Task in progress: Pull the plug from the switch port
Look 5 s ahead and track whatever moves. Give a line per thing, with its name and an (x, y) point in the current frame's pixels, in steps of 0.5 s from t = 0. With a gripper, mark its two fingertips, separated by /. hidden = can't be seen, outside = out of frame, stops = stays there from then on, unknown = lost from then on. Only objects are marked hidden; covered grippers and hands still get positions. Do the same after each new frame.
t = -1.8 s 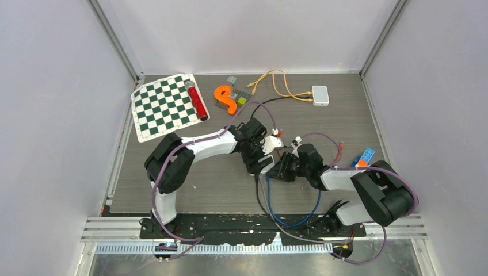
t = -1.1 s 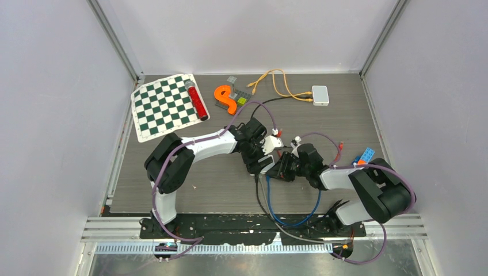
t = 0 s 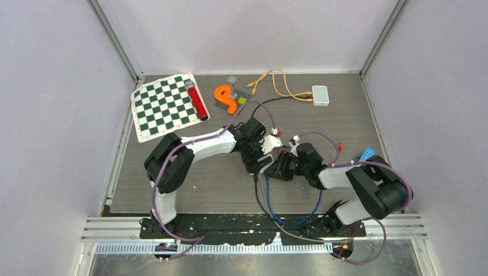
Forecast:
robot's right gripper: (265, 172)/(268, 174) (266, 173)/(267, 174) (265, 171)/(269, 173) (266, 173)/(268, 174) (266, 173)/(268, 174) (266, 173)/(268, 174) (266, 174)/(267, 174) (266, 174)/(267, 174) (265, 174)/(267, 175) (267, 179)/(268, 180) (277, 165)/(278, 165)

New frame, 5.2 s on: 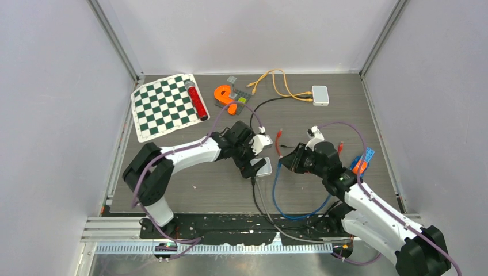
blue ethernet cable: (300, 198) (296, 175) (300, 169) (297, 164) stops
robot's left gripper: (246, 157)/(255, 175) (238, 145)/(252, 161) (228, 149)/(243, 164) (227, 151)/(243, 165) (237, 148)/(250, 163) (241, 154)/(251, 170) (242, 154)/(251, 171) (243, 161)/(251, 178) stops
robot's right gripper: (280, 161)/(282, 161) (290, 129)/(291, 129) (292, 126)/(293, 126) (282, 117)/(292, 120) (273, 158)/(282, 161) (259, 178)/(265, 181) (258, 177)/(264, 180) (258, 178)/(264, 181) (257, 178)/(263, 181) (257, 177)/(263, 180) (257, 176)/(261, 178)

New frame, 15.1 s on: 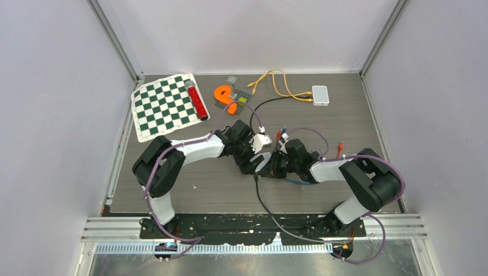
grey ethernet cable: (278, 226) (278, 226) (278, 226) (278, 226) (278, 225) (278, 225) (278, 226) (278, 228) (280, 227) (281, 212) (277, 197)
robot's left gripper: (248, 160)/(254, 173) (248, 161)/(254, 173) (248, 161)/(254, 174) (249, 161)/(254, 174) (247, 160)/(253, 172) (247, 161)/(254, 173) (247, 161)/(253, 173) (247, 161)/(253, 173) (247, 162)/(253, 174) (244, 166)/(253, 182) (234, 156)/(246, 172)
robot's right gripper: (260, 173)/(262, 173) (261, 174)/(262, 174) (262, 176)/(263, 176) (263, 177)/(264, 177) (256, 172)/(260, 175) (257, 171)/(261, 175) (259, 174)/(260, 174) (260, 177)/(261, 177) (268, 176)/(269, 176) (279, 147)/(280, 147) (284, 124)/(285, 124)

